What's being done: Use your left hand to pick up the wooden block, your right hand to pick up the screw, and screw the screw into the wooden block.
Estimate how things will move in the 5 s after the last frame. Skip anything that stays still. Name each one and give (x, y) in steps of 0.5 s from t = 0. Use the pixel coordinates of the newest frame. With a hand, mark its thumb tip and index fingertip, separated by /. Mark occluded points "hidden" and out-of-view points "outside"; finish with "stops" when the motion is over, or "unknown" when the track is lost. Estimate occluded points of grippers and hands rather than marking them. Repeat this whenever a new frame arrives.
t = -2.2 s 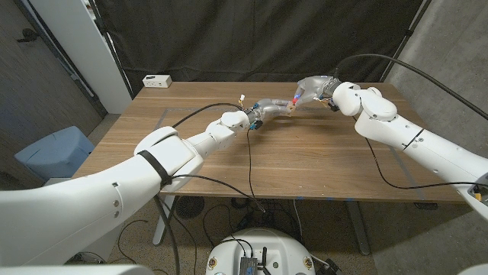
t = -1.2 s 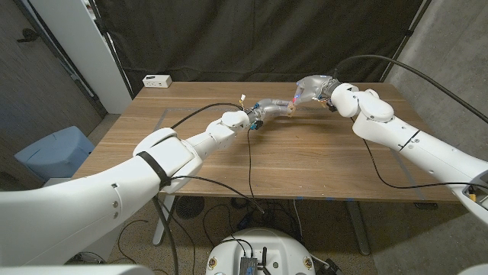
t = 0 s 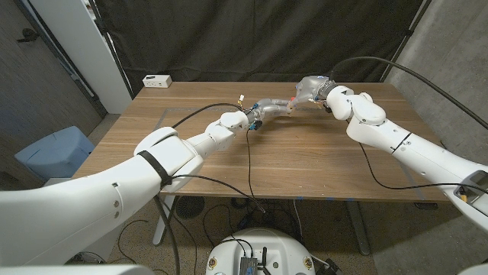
wooden block with holes: (290, 107) (290, 107) (291, 108) (291, 108) (291, 108) (291, 107) (291, 105) (292, 102) (293, 99) stops
red screw: (292, 100) (293, 102) (294, 103) (294, 103) (294, 102) (293, 101) (293, 98) (294, 94) (294, 91) stops
left hand: (287, 109)/(289, 102) (288, 110)/(289, 103) (288, 110)/(290, 103) (288, 110)/(290, 103) (287, 109)/(290, 102) (287, 108)/(290, 101) (288, 106)/(290, 100) (290, 104)/(291, 97) (291, 101)/(291, 95) stops
right hand: (295, 99)/(290, 104) (297, 101)/(287, 102) (298, 102)/(285, 100) (299, 100)/(284, 99) (301, 96)/(287, 95) (306, 92)/(290, 90) (309, 87)/(293, 84) (310, 82)/(298, 78) (311, 80)/(303, 73) (311, 79)/(309, 71) (310, 79)/(313, 70)

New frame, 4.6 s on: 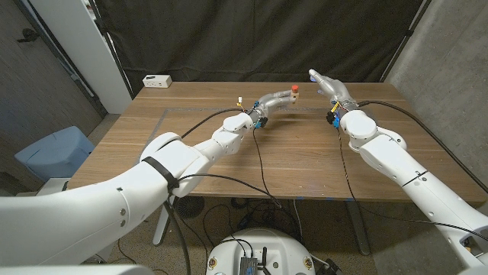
right hand: (311, 79)/(310, 70) (310, 79)/(314, 71) (309, 80)/(317, 71) (308, 80)/(320, 71) (305, 82)/(318, 73) (302, 85)/(315, 74) (299, 87)/(313, 76) (298, 90)/(311, 78) (298, 90)/(312, 79) stops

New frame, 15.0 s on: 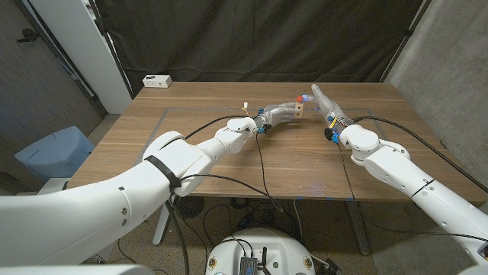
robot's right hand: (307, 89) (307, 91) (308, 91) (309, 92) (309, 93) (308, 94) (306, 95) (302, 97) (301, 98) (308, 96) (314, 96)

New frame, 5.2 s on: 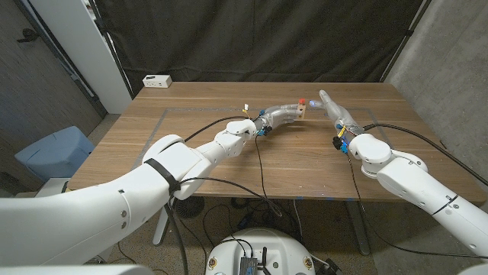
right hand: (310, 103)/(322, 91) (310, 100)/(322, 88) (307, 99)/(318, 87) (303, 98)/(315, 86) (302, 98)/(313, 86) (303, 98)/(312, 87) (304, 99)/(314, 88) stops

